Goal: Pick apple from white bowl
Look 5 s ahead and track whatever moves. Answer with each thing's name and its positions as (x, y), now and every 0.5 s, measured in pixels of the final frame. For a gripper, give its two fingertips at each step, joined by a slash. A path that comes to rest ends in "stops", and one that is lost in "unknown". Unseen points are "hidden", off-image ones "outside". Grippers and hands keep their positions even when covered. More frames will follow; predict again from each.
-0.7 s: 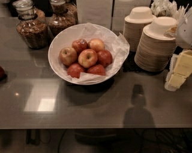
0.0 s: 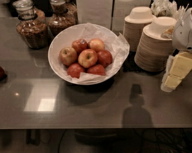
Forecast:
robot gripper with yellow fingers: (166, 90)/(162, 36) (147, 86)/(141, 32) (128, 83)/(121, 28) (117, 79)/(115, 27) (107, 75)/(109, 25) (91, 70)/(99, 24) (82, 72)/(92, 29) (80, 77)/(90, 37) (82, 79)/(93, 44) (83, 73)/(92, 50) (85, 67)/(92, 53)

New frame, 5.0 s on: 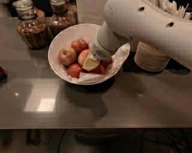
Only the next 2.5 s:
red-yellow apple: (87, 58) (87, 58) (87, 58) (87, 58) (91, 55) (95, 51)
robot gripper with yellow fingers: (85, 67)/(92, 53) (85, 67)/(92, 53) (85, 68)/(92, 53) (84, 68)/(91, 53) (89, 64)/(96, 49) (93, 61)/(100, 44)

